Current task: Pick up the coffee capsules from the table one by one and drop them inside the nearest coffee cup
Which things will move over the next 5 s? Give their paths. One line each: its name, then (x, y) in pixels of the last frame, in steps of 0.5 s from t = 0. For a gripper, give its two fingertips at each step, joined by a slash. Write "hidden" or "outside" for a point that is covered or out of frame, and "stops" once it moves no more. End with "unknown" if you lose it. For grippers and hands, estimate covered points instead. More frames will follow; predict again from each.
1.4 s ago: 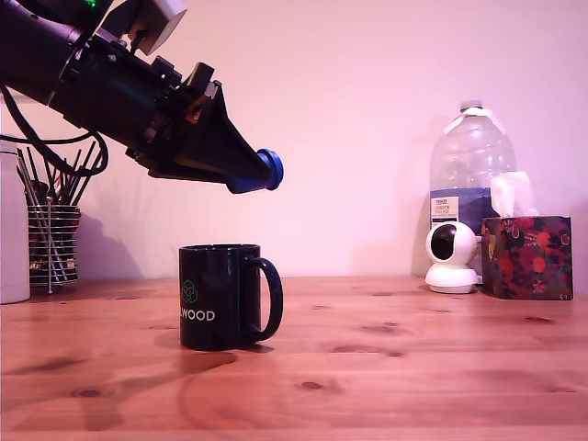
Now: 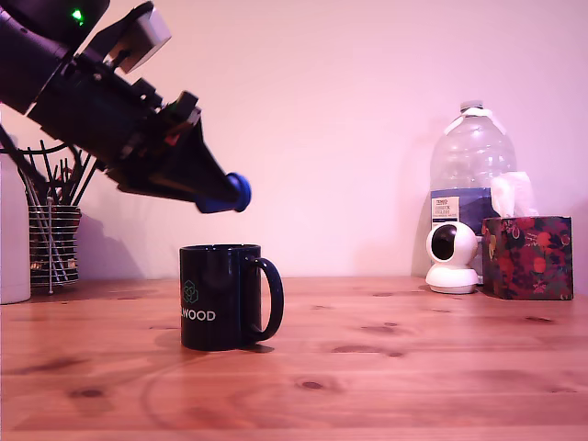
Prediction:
blue coffee capsule: (226, 193) (193, 203) (181, 207) (178, 207) (195, 211) (213, 230) (217, 234) hidden hidden hidden hidden
gripper: (219, 201)/(233, 198) (186, 213)/(200, 210) (176, 213)/(191, 211) (173, 213)/(188, 212) (186, 204)/(202, 203) (213, 238)/(228, 237) (211, 241)/(226, 240) (204, 238)/(236, 236) (208, 236)/(227, 234) (167, 170)/(167, 170) (78, 165)/(78, 165)

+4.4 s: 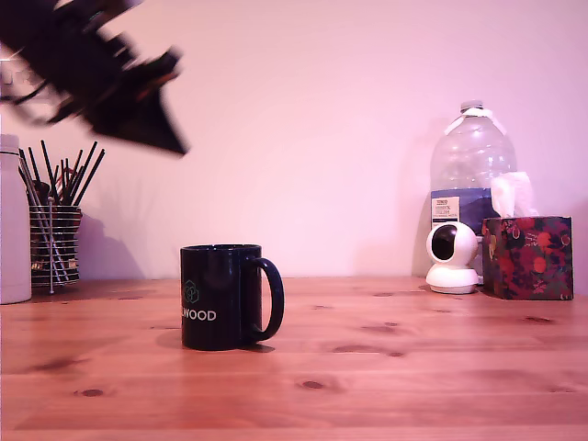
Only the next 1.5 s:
gripper: (186, 149)/(187, 149) (99, 158)/(99, 158) (11, 132)/(12, 132) unknown

